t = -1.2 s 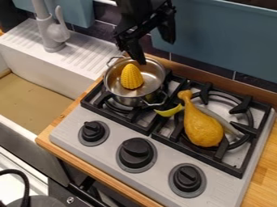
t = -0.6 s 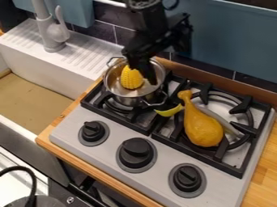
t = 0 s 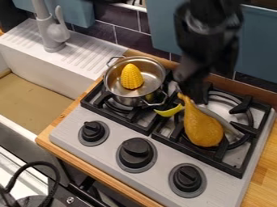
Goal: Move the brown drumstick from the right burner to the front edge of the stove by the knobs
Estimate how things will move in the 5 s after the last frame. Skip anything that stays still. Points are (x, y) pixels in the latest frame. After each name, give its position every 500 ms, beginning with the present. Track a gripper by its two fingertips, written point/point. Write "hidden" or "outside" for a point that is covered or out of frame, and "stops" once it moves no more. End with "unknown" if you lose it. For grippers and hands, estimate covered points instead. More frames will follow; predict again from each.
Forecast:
brown toy drumstick: (201, 123) (206, 124) (208, 124) (208, 124) (209, 123) (213, 122) (220, 115) (213, 107) (192, 117) (184, 137) (184, 147)
black robot gripper: (200, 103)/(226, 76) (192, 114)/(218, 90) (189, 116)/(216, 94) (184, 122)/(211, 100) (185, 124)/(205, 106) (190, 117)/(199, 110) (196, 111)/(205, 103) (188, 107)/(198, 98) (165, 118)/(174, 109) (157, 137)/(165, 127) (158, 145)/(169, 134)

